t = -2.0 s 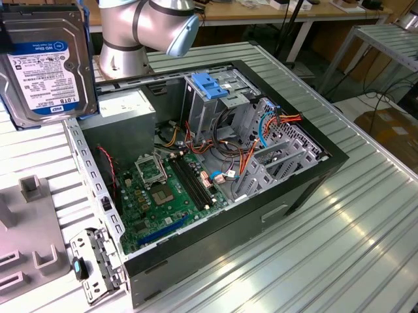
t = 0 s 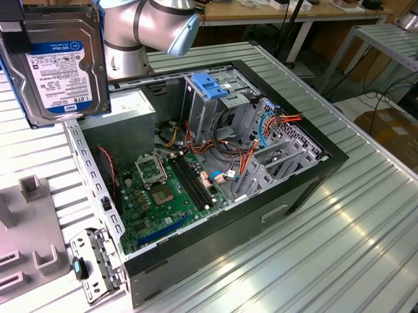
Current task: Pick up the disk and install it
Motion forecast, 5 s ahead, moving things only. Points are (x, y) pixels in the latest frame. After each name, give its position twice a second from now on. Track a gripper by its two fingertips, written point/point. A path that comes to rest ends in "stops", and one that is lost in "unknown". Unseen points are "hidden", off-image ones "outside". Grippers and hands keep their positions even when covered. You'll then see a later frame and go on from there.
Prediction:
hard disk in blue caddy: (59, 64) (63, 64) (68, 65) (72, 67) (81, 68) (92, 67) (102, 67) (112, 67) (123, 66) (130, 66) (133, 66)
gripper: (24, 43)/(28, 56) (29, 43)/(33, 56) (34, 43)/(38, 56) (38, 47)/(42, 60) (51, 47)/(56, 60) (66, 46)/(72, 59) (76, 46)/(82, 58) (88, 45)/(94, 57) (101, 45)/(107, 56) (109, 45)/(116, 56) (109, 45)/(116, 56)

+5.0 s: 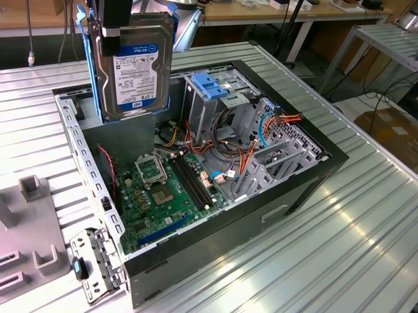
hard disk in blue caddy: (133, 66) (133, 66) (134, 68) (136, 70) (137, 72) (139, 74) (143, 76) (149, 77) (151, 79) (152, 80) (155, 81)
gripper: (109, 45)/(116, 56) (109, 45)/(117, 57) (110, 46)/(117, 58) (112, 49)/(119, 61) (113, 51)/(121, 63) (114, 53)/(122, 65) (116, 54)/(123, 67) (126, 55)/(134, 67) (127, 57)/(135, 69) (129, 59)/(137, 71) (130, 60)/(138, 73)

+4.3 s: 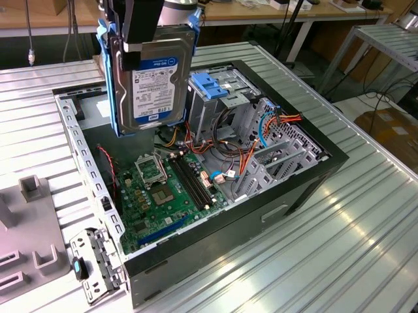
hard disk in blue caddy: (152, 80) (154, 81) (156, 82) (158, 82) (161, 83) (162, 84) (164, 85) (166, 87) (167, 88) (168, 89) (171, 89)
gripper: (128, 58)/(136, 70) (129, 59)/(137, 72) (131, 62)/(139, 74) (134, 62)/(143, 74) (138, 61)/(147, 74) (141, 62)/(150, 74) (143, 64)/(152, 77) (144, 66)/(153, 79) (145, 67)/(154, 80) (146, 68)/(155, 81) (149, 68)/(159, 81)

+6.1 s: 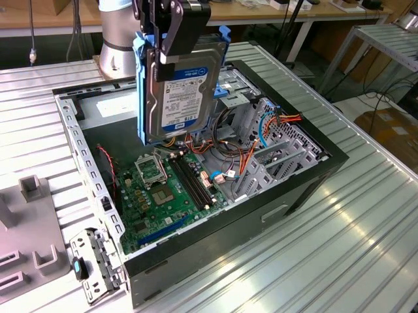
hard disk in blue caddy: (180, 89) (184, 91) (188, 92) (192, 95) (195, 97) (199, 97) (204, 96) (208, 96) (211, 97) (213, 100) (218, 105)
gripper: (159, 68)/(169, 80) (164, 68)/(174, 80) (170, 70)/(180, 83) (172, 74)/(182, 86) (175, 76)/(186, 89) (182, 76)/(192, 89) (187, 76)/(198, 89) (193, 76)/(203, 88) (194, 76)/(204, 88) (196, 79)/(207, 91) (202, 84)/(214, 97)

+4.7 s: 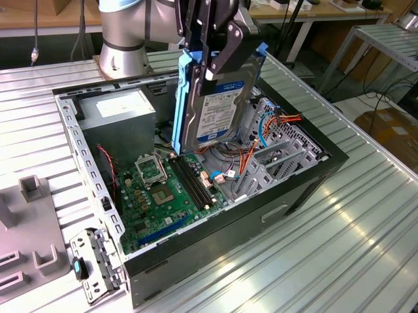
hard disk in blue caddy: (215, 102) (222, 107) (232, 111) (243, 112) (255, 112) (265, 112) (272, 111) (277, 110) (278, 110) (279, 109) (282, 109)
gripper: (199, 81)/(210, 94) (206, 86)/(217, 99) (218, 90)/(229, 104) (232, 92)/(244, 105) (245, 92)/(257, 104) (256, 91)/(268, 103) (263, 91)/(275, 103) (269, 90)/(282, 102) (270, 90)/(282, 102) stops

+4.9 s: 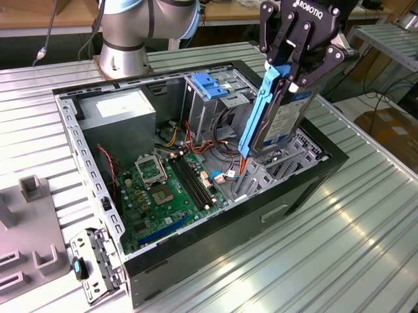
hard disk in blue caddy: (281, 109) (285, 109) (289, 110) (293, 111) (294, 112) (294, 113) (294, 114) (295, 115) (295, 115) (294, 117) (294, 120)
gripper: (273, 90)/(285, 102) (277, 90)/(290, 102) (282, 91)/(294, 102) (287, 91)/(300, 102) (288, 93)/(301, 104) (288, 93)/(301, 104) (288, 95)/(301, 106) (289, 96)/(301, 107) (290, 97)/(302, 108) (289, 98)/(301, 109) (290, 101)/(302, 113)

